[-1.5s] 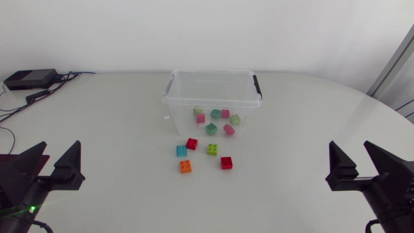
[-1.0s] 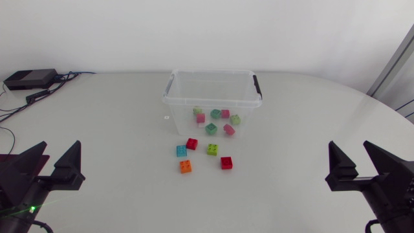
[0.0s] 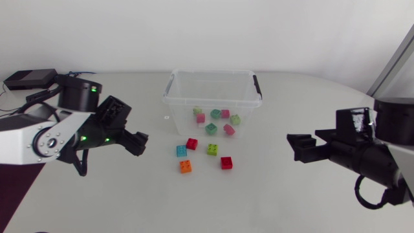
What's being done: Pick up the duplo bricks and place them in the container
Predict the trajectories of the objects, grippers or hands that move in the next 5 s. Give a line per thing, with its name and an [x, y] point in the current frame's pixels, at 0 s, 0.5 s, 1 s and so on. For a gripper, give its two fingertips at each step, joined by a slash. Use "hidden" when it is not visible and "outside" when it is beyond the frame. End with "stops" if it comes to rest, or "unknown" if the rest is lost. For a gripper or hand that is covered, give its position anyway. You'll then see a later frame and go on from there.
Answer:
blue duplo brick: [181, 151] [181, 151] [181, 151] [181, 155] [170, 121] [175, 78] [184, 82] [190, 111] stops
red duplo brick: [226, 162] [226, 162] [226, 162] hidden [228, 161] [230, 149] [239, 117] [240, 74] hidden [211, 120] [211, 120]
orange duplo brick: [186, 166] [186, 166] [186, 166] [186, 166] [186, 166] [186, 166] [186, 166] [186, 166] [186, 166] [184, 161] [178, 137]
robot's left gripper: [126, 124]/[149, 140] [169, 146]/[176, 168] [175, 141]/[178, 160] [181, 156]/[181, 166] [168, 126]/[170, 135] [172, 75]/[178, 84] [181, 80]/[194, 91] [163, 94]/[176, 119] [179, 154]/[183, 182] [184, 161]/[187, 184] [183, 166]/[185, 175]
robot's right gripper: [285, 139]/[314, 135] [253, 161]/[276, 154] [237, 168]/[260, 159] [222, 168]/[245, 159] [220, 170]/[238, 162] [225, 163]/[233, 160] [239, 124]/[249, 121] [236, 83]/[246, 82] [226, 81]/[244, 78] [234, 96]/[262, 89] [219, 139]/[247, 130]

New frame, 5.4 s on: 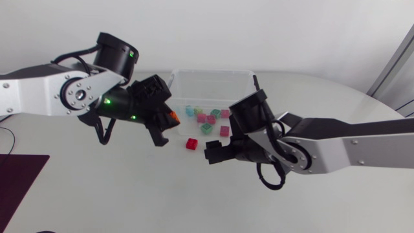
orange duplo brick: [173, 118] [187, 79] hidden [197, 124] stops
lime duplo brick: hidden hidden [212, 150] [212, 150] hidden hidden hidden hidden hidden [231, 120] [236, 123]
robot's left gripper: [174, 117]/[178, 126] [185, 80]/[192, 86] [189, 78]/[196, 82] [185, 72]/[201, 81] [130, 51]/[156, 61] [113, 71]/[141, 83] [141, 132]/[160, 153] [174, 139]/[193, 157] [184, 140]/[204, 153] [181, 144]/[197, 153] [187, 144]/[196, 149]
robot's right gripper: [209, 153]/[236, 148] [200, 155]/[227, 153] [206, 154]/[231, 154] [204, 152]/[227, 153] [205, 151]/[226, 153] [213, 154]/[223, 155] [220, 142]/[230, 143] [231, 98]/[243, 100] [230, 82]/[240, 84] [224, 68]/[253, 73] [263, 65]/[297, 73]

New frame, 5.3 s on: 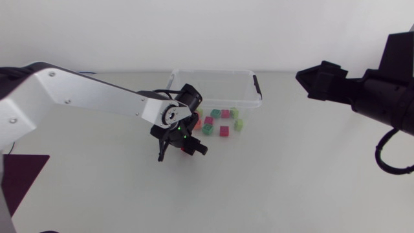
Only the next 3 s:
red duplo brick: [186, 147] hidden hidden [204, 114] stops
robot's left gripper: [183, 148]/[190, 152] [183, 101]/[193, 106] [191, 81]/[205, 87] [154, 54]/[182, 67] [92, 51]/[128, 65] [51, 75]/[93, 87] [42, 100]/[85, 110]
robot's right gripper: [292, 79]/[324, 88] [298, 120]/[329, 122] [301, 132]/[333, 132] [314, 135]/[349, 132] [326, 142]/[366, 139] [329, 142]/[369, 141] [329, 143]/[368, 142]

